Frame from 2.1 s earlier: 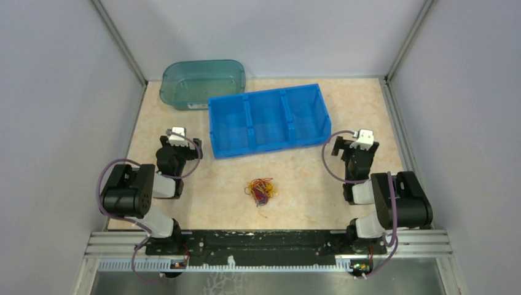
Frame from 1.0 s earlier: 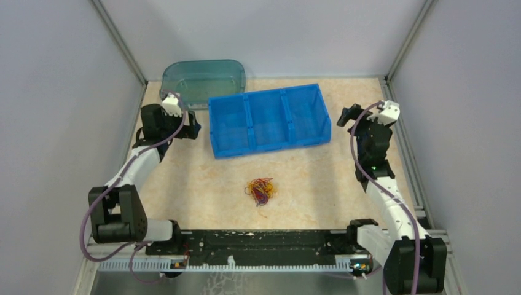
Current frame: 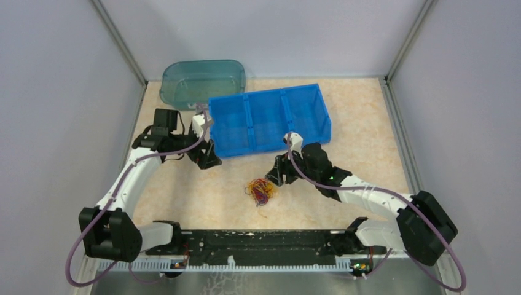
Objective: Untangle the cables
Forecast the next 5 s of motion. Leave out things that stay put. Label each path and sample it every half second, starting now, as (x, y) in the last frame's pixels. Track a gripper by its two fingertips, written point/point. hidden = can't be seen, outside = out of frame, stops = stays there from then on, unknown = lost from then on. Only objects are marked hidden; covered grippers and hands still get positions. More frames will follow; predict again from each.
red cable: (259, 190) (259, 190) (259, 190) (259, 190) (259, 190) (259, 190) (259, 190) (259, 190) (259, 190) (259, 185) (242, 189)
yellow cable: (263, 192) (263, 192) (263, 192) (263, 192) (263, 192) (263, 192) (263, 192) (263, 192) (263, 192) (262, 188) (246, 193)
purple cable: (261, 196) (261, 196) (261, 196) (261, 196) (261, 196) (261, 196) (261, 196) (261, 196) (261, 196) (260, 193) (242, 198)
robot's left gripper: (211, 148)/(222, 162) (214, 156)/(224, 171) (215, 161)/(224, 176) (216, 161)/(224, 177) (216, 161)/(224, 177) (216, 161)/(224, 178) (216, 161)/(224, 178) (217, 160)/(225, 178) (217, 161)/(225, 178) (220, 161)/(227, 179) (236, 161)/(239, 183)
robot's right gripper: (265, 176)/(274, 170) (267, 177)/(270, 176) (263, 177)/(269, 173) (266, 176)/(272, 172) (265, 178)/(275, 171) (267, 180)/(275, 174) (266, 174)/(269, 171) (264, 175)/(273, 168) (266, 178)/(271, 174) (261, 168)/(261, 168) (244, 171)/(244, 171)

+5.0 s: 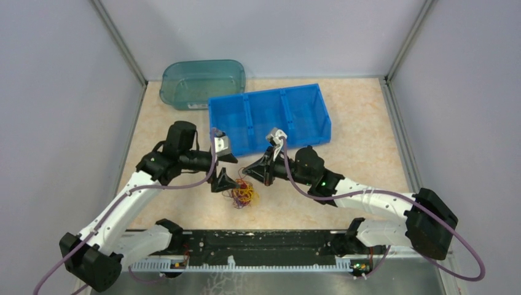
red cable: (241, 189) (239, 184) (237, 186) (238, 185) (240, 182) (241, 178) (242, 178) (243, 178) (245, 179) (248, 167) (245, 161)
yellow cable: (245, 194) (243, 187) (241, 189) (241, 188) (242, 184) (243, 181) (243, 183) (244, 188) (247, 204) (251, 197) (249, 199)
purple cable: (240, 198) (238, 191) (236, 193) (239, 193) (243, 190) (244, 188) (246, 189) (247, 192) (250, 203) (252, 195) (250, 195)
robot's left gripper: (238, 163)/(240, 185) (244, 172)/(245, 182) (243, 174)/(243, 178) (244, 173)/(244, 173) (245, 168)/(245, 168) (248, 165)/(248, 165) (249, 161)/(249, 161) (250, 157)/(250, 157) (246, 144)/(246, 144) (246, 132)/(246, 132) (244, 128)/(244, 128)
robot's right gripper: (243, 170)/(243, 170) (236, 168)/(237, 168) (238, 166)/(238, 166) (239, 177)/(249, 159) (251, 173)/(263, 158) (244, 170)/(256, 156) (241, 159)/(255, 147) (231, 164)/(245, 152) (245, 175)/(258, 165) (249, 173)/(265, 156) (229, 176)/(240, 161)

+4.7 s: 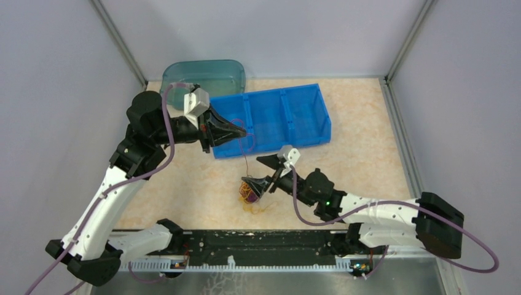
red cable: (248, 166) (244, 159) (239, 152) (227, 134) (209, 115) (191, 114) (192, 128) (192, 143) (196, 148) (201, 147) (204, 145)
yellow cable: (250, 196) (248, 201) (246, 205) (250, 208) (254, 211) (256, 212) (259, 212) (261, 213) stops
purple cable: (252, 194) (249, 196) (247, 197) (248, 197) (252, 196) (256, 197) (260, 199) (264, 201) stops
robot's left gripper: (246, 133)/(246, 133) (242, 125)/(242, 125) (234, 110)/(234, 110) (214, 74)/(214, 74) (159, 14)/(159, 14) outside outside (123, 5)/(123, 5) (183, 35)/(183, 35) (174, 40)/(174, 40) (175, 41)/(175, 41)
robot's right gripper: (242, 176)/(256, 158) (229, 177)/(238, 165) (233, 185)/(240, 177) (243, 193)/(251, 185) (245, 193)/(253, 184) (248, 195)/(256, 187) (252, 197)/(263, 187) (242, 187)/(254, 170) (234, 196)/(243, 178) (240, 196)/(245, 188) (241, 194)/(248, 184)

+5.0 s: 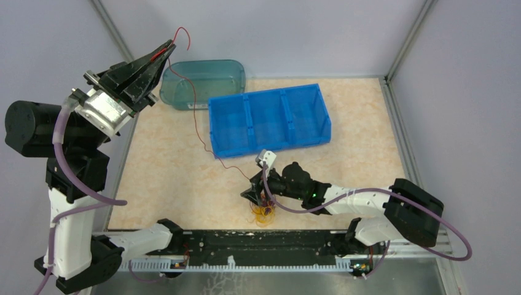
red cable: (204, 145) (204, 144) (203, 151) (198, 156) (208, 175) (230, 185) (243, 190) (242, 194) (238, 194) (238, 197) (237, 199)
yellow cable: (263, 214) (263, 213) (263, 212) (263, 212) (263, 212) (256, 205) (252, 202) (252, 201) (252, 202) stops
purple cable: (265, 203) (264, 203) (265, 202) (264, 203) (264, 201) (259, 197) stops
robot's left gripper: (175, 41)/(175, 41) (174, 43)/(174, 43) (173, 44)/(173, 44) (174, 45)/(174, 45) (190, 64)/(190, 64) (234, 140)/(234, 140) (238, 160)/(238, 163) (238, 164)/(241, 176) (235, 159)/(239, 176) (233, 152)/(234, 180) (235, 158)/(234, 181)
robot's right gripper: (241, 193)/(249, 180) (242, 196)/(246, 190) (241, 188)/(251, 176) (241, 194)/(248, 188) (243, 191)/(243, 190) (239, 166)/(239, 166) (241, 162)/(241, 161) (240, 160)/(240, 160) (239, 163)/(240, 162) (238, 167)/(238, 167) (237, 169)/(237, 168)

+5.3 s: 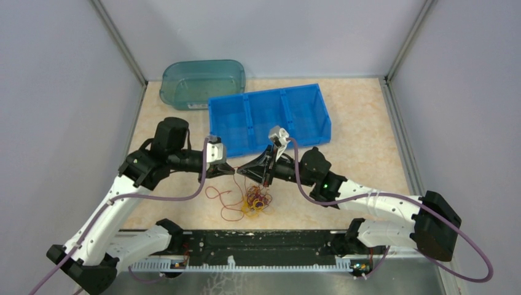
red cable: (236, 200) (233, 195) (227, 183) (224, 167) (216, 142) (220, 126) (231, 117) (242, 108) (243, 96) (238, 87) (240, 106)
yellow cable: (253, 206) (252, 204) (242, 199) (237, 194) stops
purple cable: (258, 199) (257, 197) (248, 196) (241, 196) (237, 194) stops
robot's left gripper: (235, 172)/(235, 172) (232, 159)/(232, 159) (224, 142)/(224, 142) (213, 117)/(213, 117) (192, 82)/(192, 82) (146, 45)/(146, 45) (181, 31)/(181, 31) (218, 28)/(218, 28) (223, 20)/(223, 20) (221, 9)/(221, 9) (225, 73)/(225, 73)
robot's right gripper: (237, 169)/(237, 168) (228, 175)/(231, 169) (227, 180)/(230, 176) (230, 184)/(233, 181) (232, 185)/(235, 182) (242, 192)/(244, 190) (245, 187)/(248, 183) (252, 183)/(257, 179) (259, 179)/(265, 174) stops

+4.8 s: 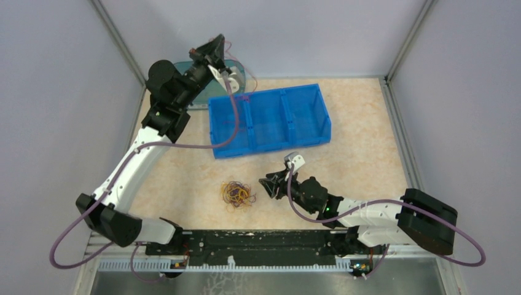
red cable: (241, 98) (237, 121) (236, 132) stops
robot's left gripper: (222, 36)/(222, 36) (225, 99)/(225, 99) (220, 85)/(220, 85) (225, 113)/(225, 113) (224, 105)/(232, 123) (212, 125)/(220, 147) (225, 173)/(227, 188) (229, 184)/(229, 194) (230, 183)/(230, 186) (231, 180)/(231, 191) (229, 189)/(229, 189)
robot's right gripper: (260, 179)/(266, 174) (260, 180)/(266, 175) (261, 180)/(267, 176) (261, 179)/(268, 175) (262, 178)/(268, 174) (249, 187)/(257, 179) (250, 187)/(258, 179) (257, 186)/(263, 180) stops

